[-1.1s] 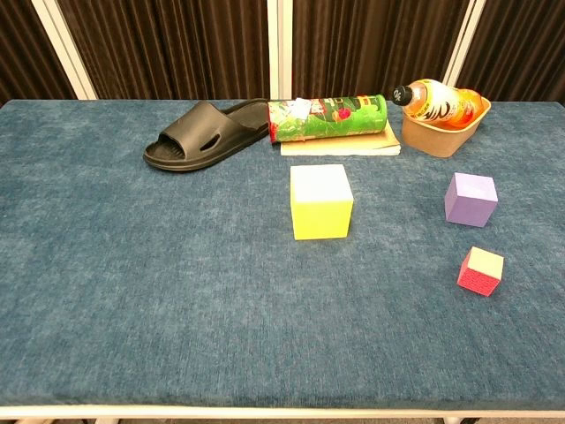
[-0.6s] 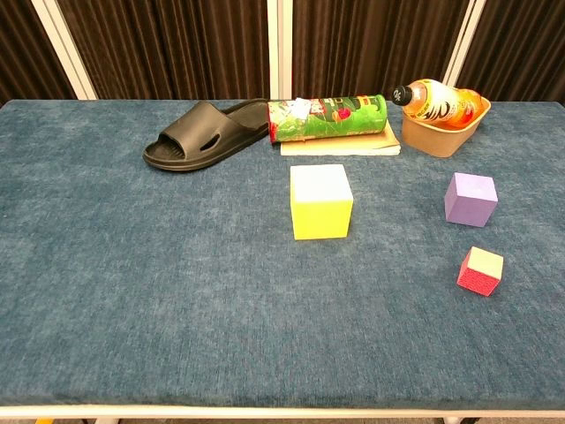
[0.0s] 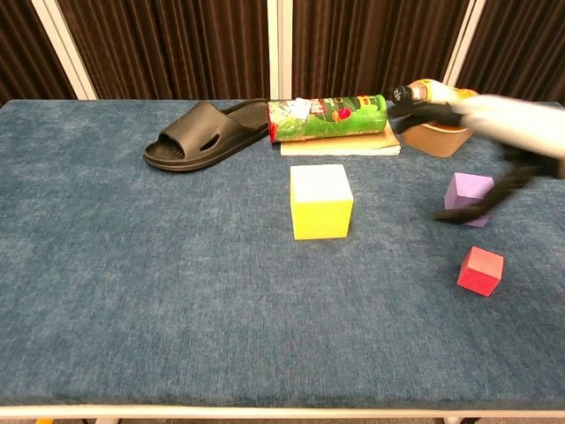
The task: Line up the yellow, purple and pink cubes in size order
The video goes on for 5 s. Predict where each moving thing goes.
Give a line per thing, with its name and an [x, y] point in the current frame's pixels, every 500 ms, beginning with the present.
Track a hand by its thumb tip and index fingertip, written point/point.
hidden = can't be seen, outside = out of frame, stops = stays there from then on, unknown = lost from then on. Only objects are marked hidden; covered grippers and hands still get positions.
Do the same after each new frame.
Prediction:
yellow cube: [320, 201] [318, 199] [302, 189] [280, 193] stops
purple cube: [471, 200] [471, 200] [471, 200] hidden [471, 200] [470, 199] [468, 197] [403, 175] [345, 185] [331, 195] [327, 197]
five-fingered robot hand: [433, 216]/[395, 130] [327, 214]/[302, 149] [300, 205]/[283, 151] [302, 204]/[293, 149] [412, 183]/[394, 119] [493, 205]/[479, 154] [476, 210]/[465, 171] [410, 190]/[395, 149] [353, 201]/[334, 163] [339, 209]/[321, 171] [350, 205]/[323, 141]

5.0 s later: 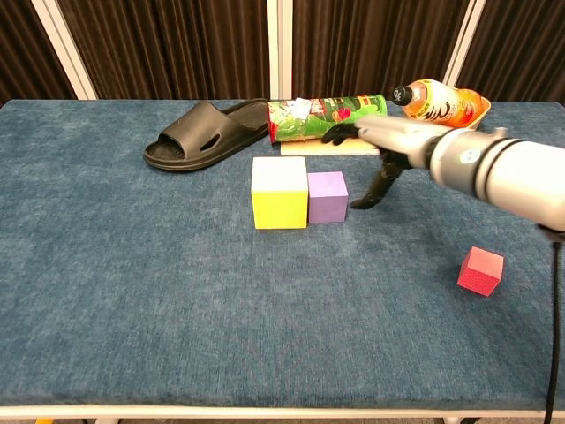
pink cube: [480, 271] [480, 271] [480, 271] [480, 271] [467, 229] [411, 189] [369, 193] [360, 195] [354, 198] [353, 198] [349, 199]
five-fingered robot hand: [350, 205]/[323, 141] [478, 230]/[432, 181] [552, 278]/[491, 236] [501, 277]/[448, 244] [484, 237]/[454, 216] [419, 197]/[405, 174] [373, 201]/[364, 179] [361, 201]/[353, 179] [357, 202]/[343, 172] [374, 204]/[356, 165] [383, 222]/[365, 185]

